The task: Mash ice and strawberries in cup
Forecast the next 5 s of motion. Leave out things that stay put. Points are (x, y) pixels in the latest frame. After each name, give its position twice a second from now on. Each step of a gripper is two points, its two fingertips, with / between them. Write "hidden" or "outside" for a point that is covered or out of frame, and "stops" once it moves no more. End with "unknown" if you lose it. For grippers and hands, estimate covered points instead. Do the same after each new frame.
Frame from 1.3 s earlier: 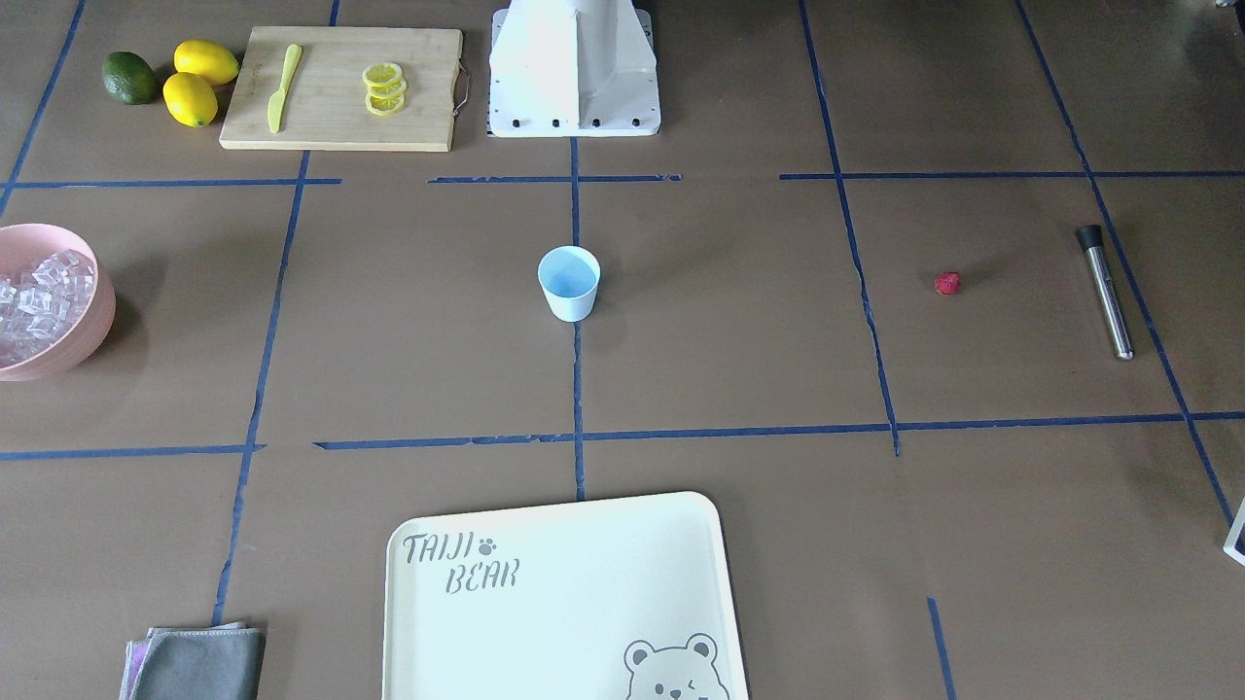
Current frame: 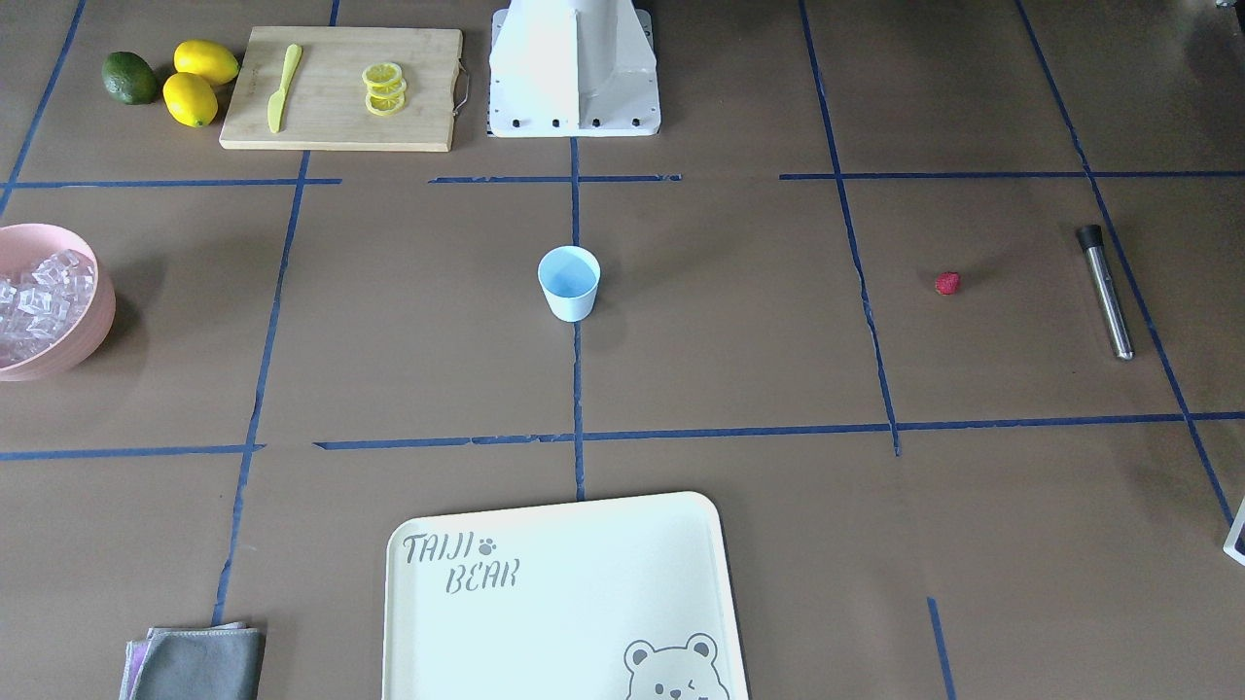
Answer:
robot's right gripper: outside outside outside outside outside outside outside (17, 274)/outside (16, 277)/outside (18, 279)/outside (23, 287)/outside

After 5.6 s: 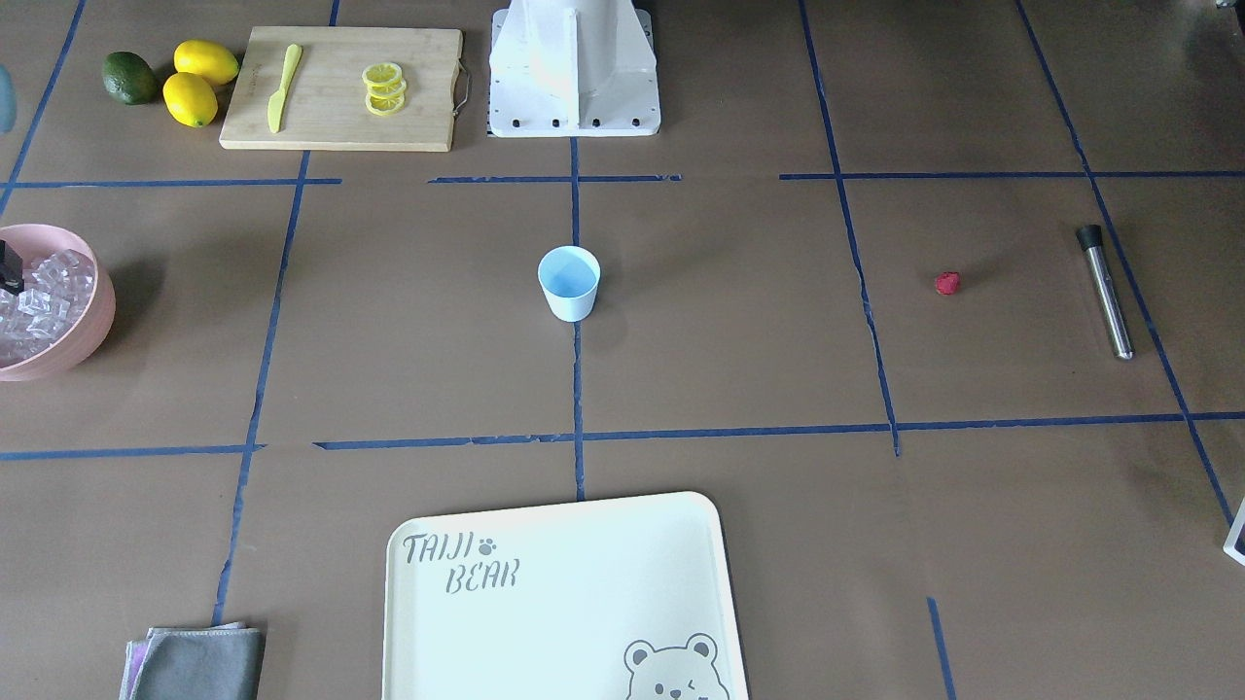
clear ice cube: hidden hidden hidden hidden hidden (507, 259) (535, 259) (563, 259) hidden hidden hidden
robot's right gripper: (20, 289)/outside (6, 287)/outside outside (59, 272)/(34, 275) (340, 281)/(317, 282) (545, 265)/(524, 266) (583, 266)/(563, 266) (582, 265)/(563, 265) (585, 264)/(558, 264) (606, 257)/(537, 258) (575, 253)/(500, 255)

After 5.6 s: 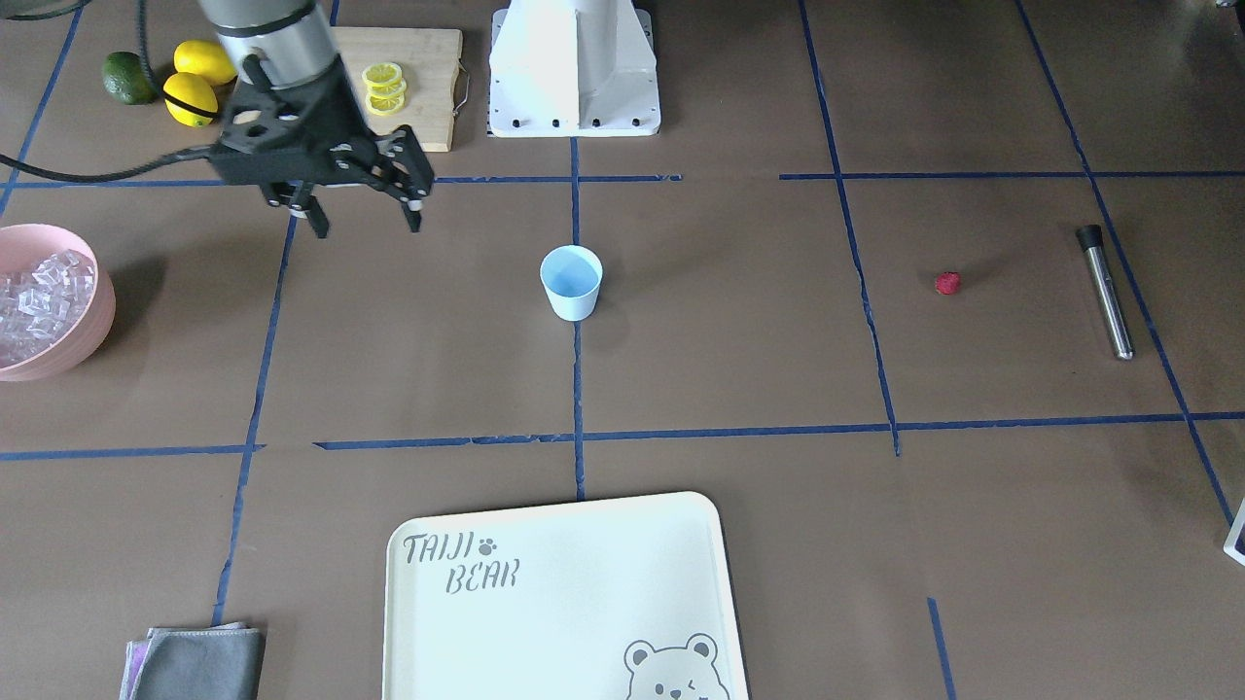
robot's right gripper: (378, 224)/(292, 229) (167, 208)/(75, 211) (37, 246)/outside outside outside outside (3, 314)/outside outside stops

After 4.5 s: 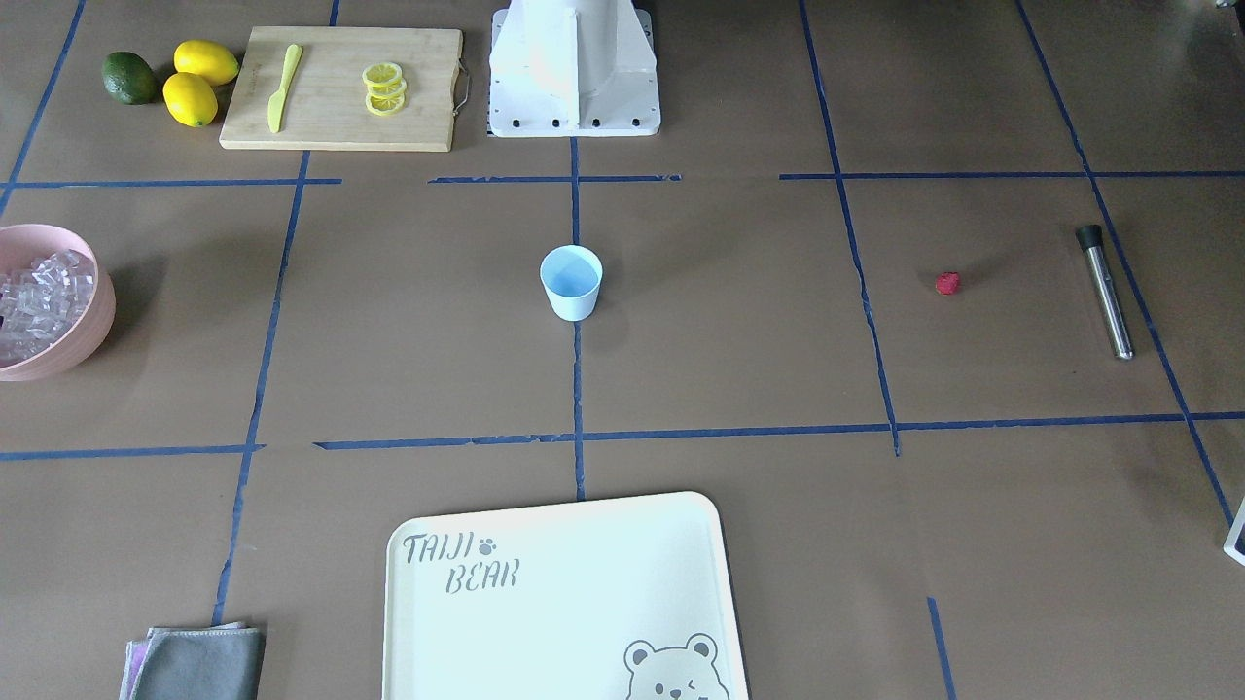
clear ice cube: hidden hidden hidden hidden hidden hidden (175, 276) (466, 272) (562, 267) (571, 266) (572, 269)
robot's right gripper: outside (3, 325)/outside (5, 323)/outside (3, 321)/outside outside outside (199, 276)/(178, 279) (476, 275)/(458, 275) (576, 272)/(559, 272) stops

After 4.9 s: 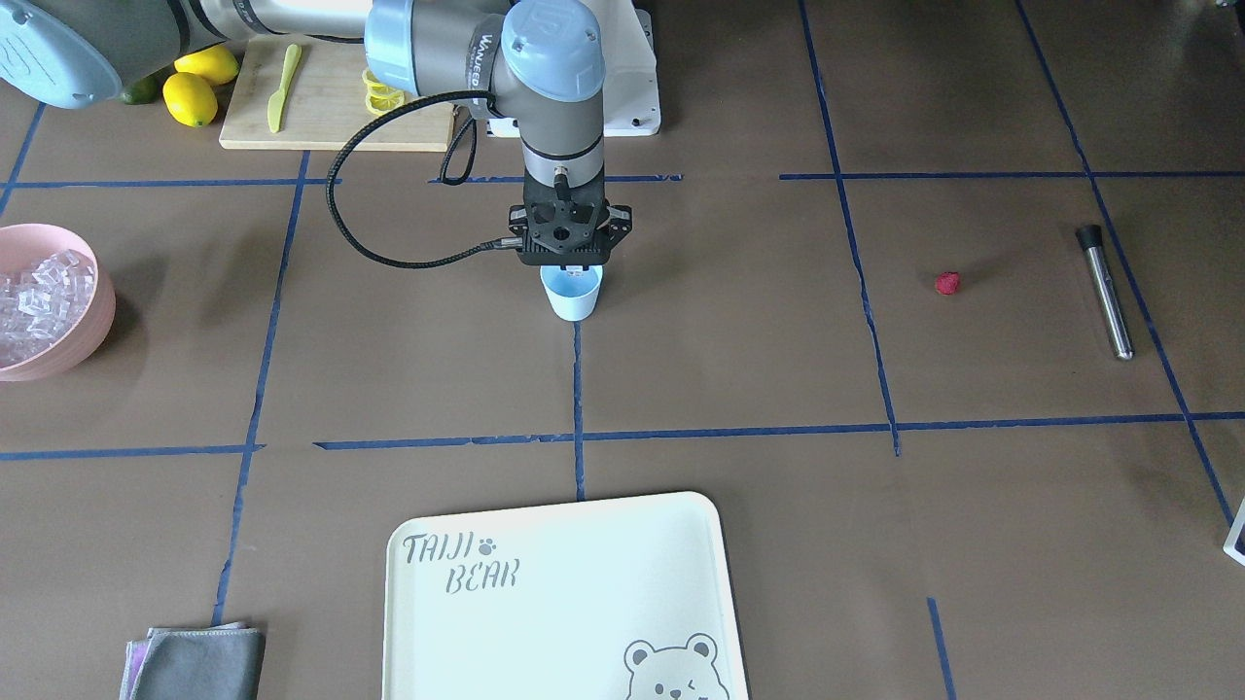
robot's right gripper: (583, 271)/(566, 271) (584, 269)/(566, 269) (602, 264)/(549, 264) (612, 258)/(541, 259) (571, 237)/(495, 239) (399, 215)/(313, 216) (189, 212)/(96, 217) (65, 237)/outside (42, 275)/outside (39, 286)/outside (50, 295)/outside

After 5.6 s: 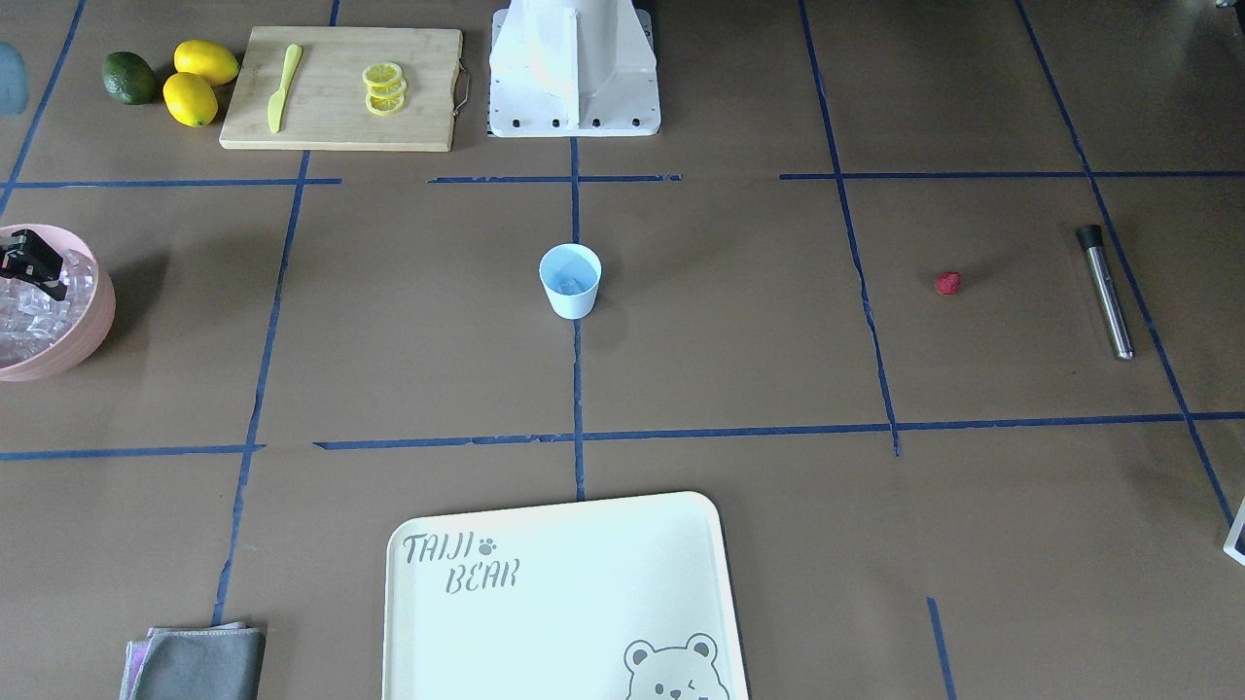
clear ice cube: (33, 301) (33, 301) (33, 301) (34, 299) (39, 286) (45, 272) (254, 257) (438, 246) (558, 243) (567, 248) (567, 253)
robot's right gripper: (60, 296)/outside (63, 297)/(2, 303) (60, 299)/(9, 303) (55, 300)/(17, 303) (47, 300)/(28, 302) (64, 271)/(45, 274) (223, 275)/(204, 279) (477, 246)/(459, 247) (577, 249)/(560, 248) (578, 253)/(561, 252) (574, 264)/(557, 262)

